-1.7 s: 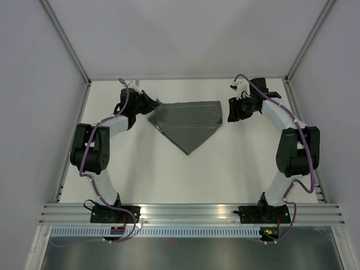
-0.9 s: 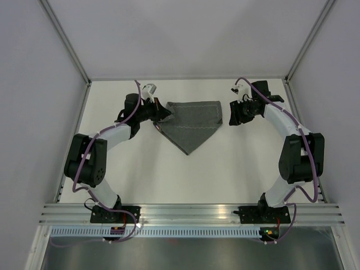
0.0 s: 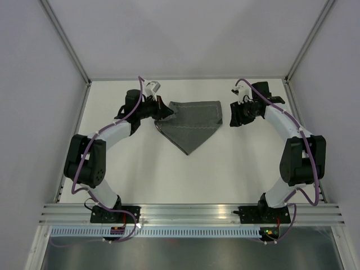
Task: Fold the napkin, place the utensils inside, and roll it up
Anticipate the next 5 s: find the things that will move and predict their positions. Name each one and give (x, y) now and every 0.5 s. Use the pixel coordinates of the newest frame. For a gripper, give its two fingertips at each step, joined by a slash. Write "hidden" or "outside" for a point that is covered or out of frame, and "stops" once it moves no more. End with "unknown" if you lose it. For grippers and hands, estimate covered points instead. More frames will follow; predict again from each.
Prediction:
robot's left gripper: (173, 112)/(173, 112) (181, 128)/(181, 128) (182, 136)/(182, 136) (181, 137)/(185, 138) (178, 124)/(185, 126) (141, 127)/(151, 121) (129, 116)/(140, 108) stops
robot's right gripper: (230, 125)/(236, 122) (228, 125)/(234, 123) (226, 126)/(232, 123) (225, 127)/(230, 124) (217, 129)/(223, 125) (185, 135)/(189, 129) (174, 139)/(180, 131) (169, 140)/(174, 132) (169, 143)/(174, 136) (171, 141)/(174, 138) (175, 139)/(177, 136)

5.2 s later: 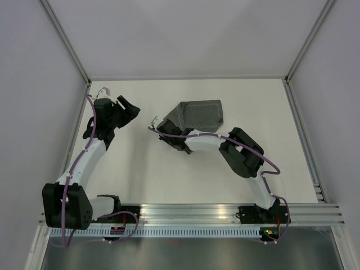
dark grey cloth napkin: (192, 124) (194, 127) (191, 139) (192, 144) (195, 148) (198, 150) (201, 151) (201, 151) (202, 151) (203, 150) (206, 150)
robot's left gripper: (129, 116)/(139, 109) (130, 116)/(138, 109) (132, 131)/(140, 126) (157, 138)/(167, 142) (164, 139)/(173, 147) (183, 150)/(190, 161) (194, 163)/(197, 176) (195, 167)/(196, 180) (198, 170)/(198, 174) (201, 171)/(201, 172) (205, 173)/(205, 174)
robot's right gripper: (175, 139)/(176, 137) (177, 146)/(178, 144) (186, 161)/(187, 159) (190, 166)/(190, 165) (194, 170)/(194, 169) (196, 172)/(196, 171) (198, 173)/(198, 172) (199, 173)/(199, 172) (199, 173)/(199, 173) (202, 171)/(202, 171) (205, 154)/(207, 151)

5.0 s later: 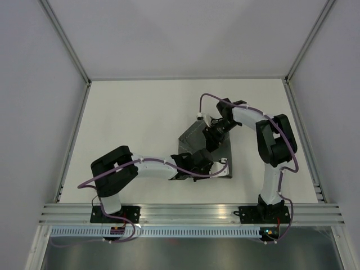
robot's left gripper: (205, 173)/(205, 174) (207, 174)/(207, 174) (206, 175)/(207, 175) (205, 175)/(205, 175) (205, 175)/(205, 175) (205, 175)/(205, 175) (204, 173)/(204, 173) (203, 172)/(204, 172) (198, 157)/(201, 158) (201, 155)/(207, 163) (202, 160)/(206, 172)
robot's right gripper: (206, 153)/(208, 149) (230, 127)/(233, 125) (236, 142)/(238, 137) (218, 173)/(217, 163) (210, 177)/(209, 167) (210, 175)/(210, 169) (210, 172)/(210, 170) stops

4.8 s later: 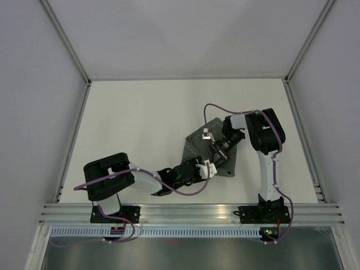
dark grey cloth napkin: (211, 150) (211, 150) (211, 150) (212, 150) (213, 149) (215, 148) (215, 150) (214, 155) (213, 159) stops
robot's left gripper: (201, 160)/(206, 170) (202, 161)/(207, 175) (206, 169)/(208, 181) (209, 167)/(209, 175) (212, 169)/(212, 172) (215, 170)/(215, 173) (216, 173)/(216, 176) (214, 176)/(214, 177) (211, 181)/(211, 182) stops
robot's right gripper: (212, 171)/(212, 171) (212, 171)/(212, 171) (212, 171)/(212, 171) (213, 171)/(213, 171) (215, 170)/(215, 170) (217, 167)/(218, 166) (226, 137)/(229, 136) (242, 131)/(246, 127) (224, 169)/(225, 159) (215, 183)/(214, 174) (213, 186)/(212, 177)

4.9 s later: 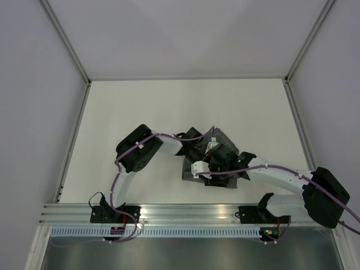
dark grey cloth napkin: (211, 161) (208, 159) (204, 154) (200, 144) (199, 140) (199, 140) (200, 142) (201, 144) (202, 146) stops
robot's left gripper: (210, 182)/(210, 182) (209, 182)/(209, 182) (205, 174)/(205, 174) (201, 160)/(202, 160) (199, 154)/(201, 154) (175, 136)/(180, 136) (182, 145)/(189, 153) (197, 155)/(200, 167) (200, 153)/(202, 165) (202, 159)/(203, 167) (204, 161)/(204, 164)
robot's right gripper: (213, 185)/(212, 176) (212, 187)/(211, 181) (207, 177)/(207, 174) (203, 163)/(203, 160) (202, 159)/(202, 157) (203, 159)/(202, 157) (202, 160)/(202, 158) (203, 163)/(203, 162) (204, 166)/(204, 165) stops

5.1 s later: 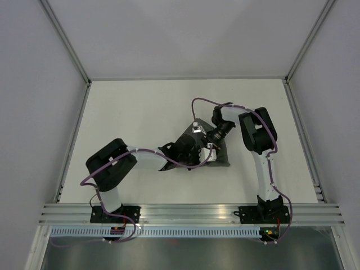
robot's left gripper: (204, 162)/(204, 165) (204, 161)/(204, 164) (204, 161)/(204, 163) (203, 162)/(203, 164) (203, 162)/(203, 164) (201, 160)/(201, 162) (193, 155)/(197, 159) (197, 150)/(205, 161) (191, 143)/(204, 158) (196, 144)/(206, 160) (201, 157)/(203, 171)
robot's right gripper: (207, 163)/(207, 162) (219, 138)/(220, 135) (216, 161)/(217, 153) (208, 164)/(208, 154) (208, 165)/(208, 160) (208, 162)/(207, 160) (210, 160)/(210, 158) stops

